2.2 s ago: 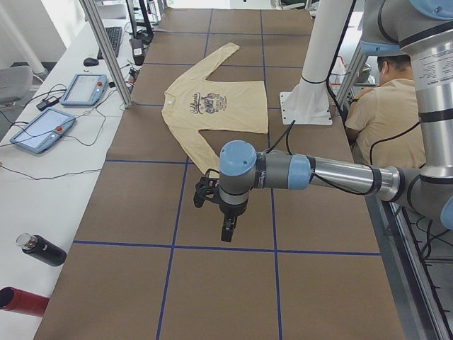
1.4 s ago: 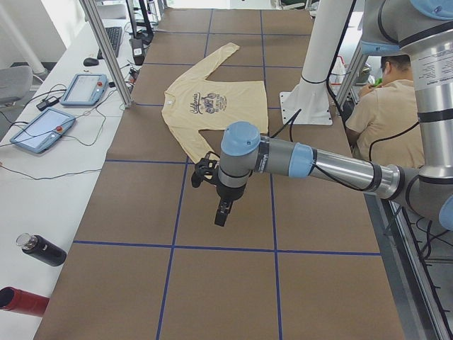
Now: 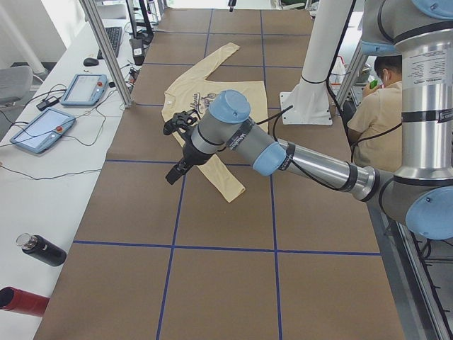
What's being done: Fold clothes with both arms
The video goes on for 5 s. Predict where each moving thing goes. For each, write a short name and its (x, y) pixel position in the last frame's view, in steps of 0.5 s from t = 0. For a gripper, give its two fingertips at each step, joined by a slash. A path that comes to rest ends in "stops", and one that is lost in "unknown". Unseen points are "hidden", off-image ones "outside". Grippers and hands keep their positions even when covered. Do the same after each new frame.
robot's right gripper: (231, 12)/(229, 7) (225, 33)/(225, 29) (227, 42)/(227, 38) (229, 44)/(229, 40) (229, 46)/(229, 43) (229, 46)/(229, 44) (228, 45)/(228, 45) (219, 43)/(219, 43) (197, 47)/(197, 46) (184, 59)/(184, 59) (181, 83)/(181, 83)

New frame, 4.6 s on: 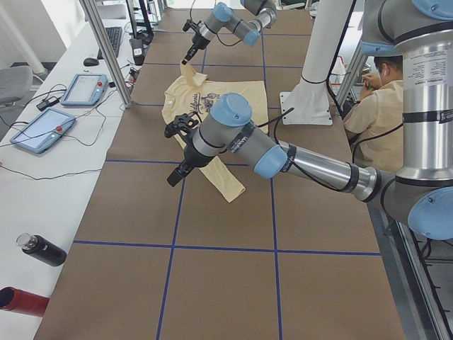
robot's left gripper: (171, 183)/(189, 167) (171, 184)/(189, 168) (171, 184)/(189, 168) (171, 184)/(189, 168) (179, 174)/(197, 160) (200, 175)/(215, 160) (213, 176)/(224, 161) (224, 184)/(234, 170) (232, 194)/(239, 182) stops
robot's right gripper: (183, 63)/(183, 63) (181, 87)/(181, 87) (183, 100)/(183, 99) (177, 102)/(184, 96) (175, 87)/(183, 79) (189, 57)/(193, 49) (209, 30)/(209, 22) (223, 17)/(222, 11) stops

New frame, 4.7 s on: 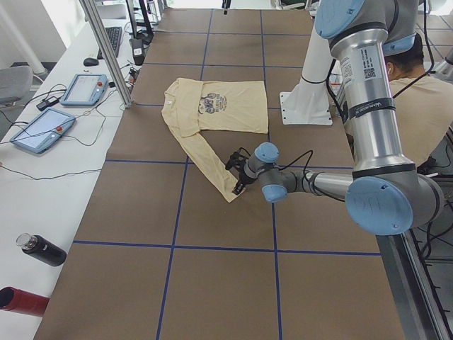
yellow long-sleeve shirt: (212, 119) (212, 119) (212, 119) (212, 119) (212, 118) (211, 116) (211, 113) (212, 111) (213, 109) stops
robot's left gripper: (233, 192)/(238, 184) (234, 192)/(240, 184) (236, 192)/(241, 185) (238, 192)/(241, 188) (240, 182)/(241, 182) (234, 161)/(234, 161) (203, 119)/(203, 119) (189, 80)/(189, 80) (185, 65)/(185, 65) (194, 65)/(194, 63) (195, 68)/(198, 57)

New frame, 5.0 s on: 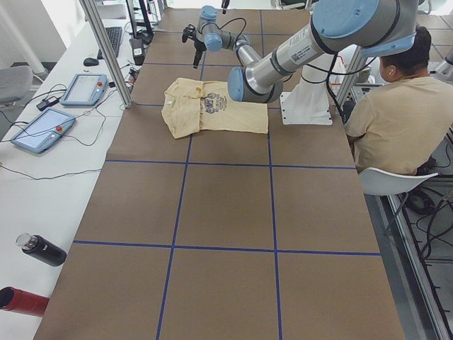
robot's left gripper: (195, 68)/(199, 57) (205, 86)/(212, 75) (220, 108)/(228, 95) (241, 120)/(243, 105) (256, 126)/(256, 114) (258, 131)/(258, 123) (261, 132)/(261, 125) (265, 133)/(265, 128) (265, 135)/(265, 129) (265, 132)/(265, 132) (266, 131)/(266, 131)
robot's right gripper: (224, 15)/(222, 10) (223, 18)/(223, 14) (229, 35)/(230, 30) (241, 53)/(242, 48) (247, 60)/(249, 54) (248, 61)/(249, 55) (248, 62)/(249, 56) (248, 62)/(249, 56) (248, 62)/(249, 56) (249, 62)/(250, 56) (252, 67)/(253, 61)

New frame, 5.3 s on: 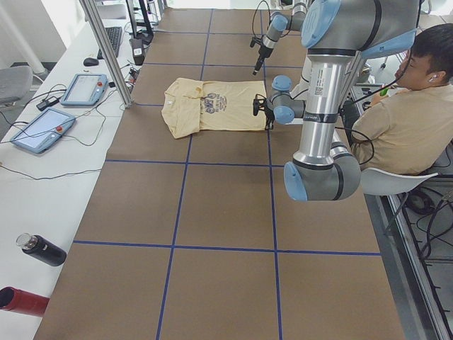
yellow long-sleeve shirt: (214, 106) (213, 106) (213, 106) (213, 106) (213, 106) (213, 106) (217, 102) (233, 101) (231, 104) (223, 108) (220, 109)
robot's left gripper: (266, 130)/(266, 129) (266, 128)/(266, 128) (266, 126)/(266, 126) (266, 126)/(266, 126) (266, 126)/(266, 126) (266, 125)/(266, 125) (273, 110)/(273, 110) (291, 93)/(291, 93) (268, 101)/(268, 101) (235, 101)/(235, 101) (216, 106)/(216, 106)
robot's right gripper: (253, 74)/(255, 68) (258, 81)/(259, 76) (259, 84)/(261, 79) (260, 85)/(261, 81) (260, 85)/(261, 82) (260, 83)/(260, 83) (262, 72)/(262, 71) (276, 51)/(276, 51) (256, 61)/(256, 60) (230, 58)/(230, 58) (213, 61)/(213, 61)

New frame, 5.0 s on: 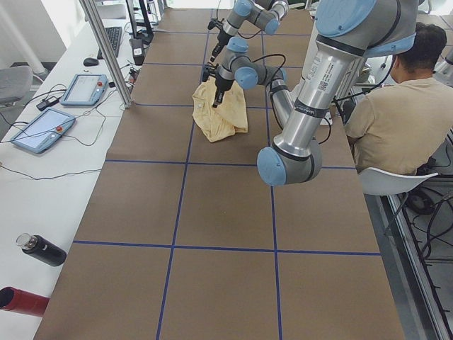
yellow long-sleeve shirt: (219, 109) (219, 109) (219, 110) (219, 110) (219, 110) (219, 110) (219, 110) (219, 110) (218, 111) (213, 113) (209, 115)
robot's left gripper: (215, 107)/(215, 107) (202, 124)/(202, 124) (199, 126)/(201, 122) (218, 125)/(222, 112) (239, 130)/(240, 118) (238, 133)/(240, 125) (239, 130)/(240, 124) (240, 131)/(240, 126) (242, 131)/(242, 128) (238, 132)/(238, 132) (209, 136)/(209, 135)
robot's right gripper: (212, 62)/(212, 61) (203, 73)/(203, 73) (197, 76)/(200, 72) (203, 63)/(206, 57) (206, 59)/(209, 52) stops

